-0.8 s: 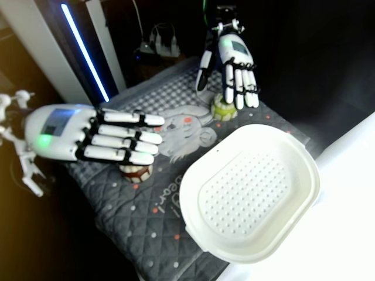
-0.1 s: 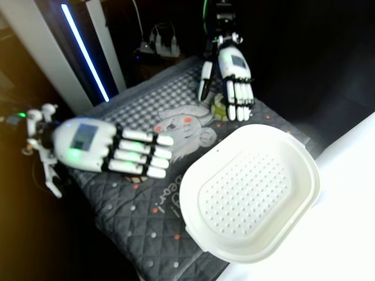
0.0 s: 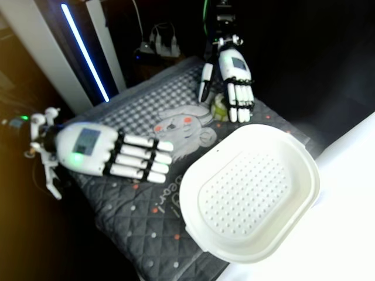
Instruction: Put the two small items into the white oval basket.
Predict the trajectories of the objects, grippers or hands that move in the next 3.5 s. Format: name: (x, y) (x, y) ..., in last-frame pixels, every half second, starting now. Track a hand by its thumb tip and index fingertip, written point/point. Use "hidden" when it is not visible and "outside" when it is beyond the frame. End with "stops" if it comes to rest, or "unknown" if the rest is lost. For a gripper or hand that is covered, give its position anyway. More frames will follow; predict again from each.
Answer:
green and white toy cake: (224, 108) (224, 105) (226, 92) (236, 93) (251, 121) (272, 155) (288, 166) (288, 167)
brown and white toy cake: (136, 167) hidden hidden hidden hidden hidden (260, 180) (269, 191)
left robot hand: (139, 146)/(172, 147) (132, 157)/(148, 165) (126, 152)/(142, 161) (146, 153)/(163, 163) (196, 163)/(217, 168) (210, 157)/(248, 163) (169, 105)/(213, 107) (105, 76)/(144, 71)
right robot hand: (201, 102)/(233, 122) (209, 107)/(227, 112) (211, 98)/(229, 99) (220, 102)/(242, 99) (233, 125)/(268, 130) (230, 130)/(287, 154) (225, 87)/(295, 85) (218, 47)/(283, 27)

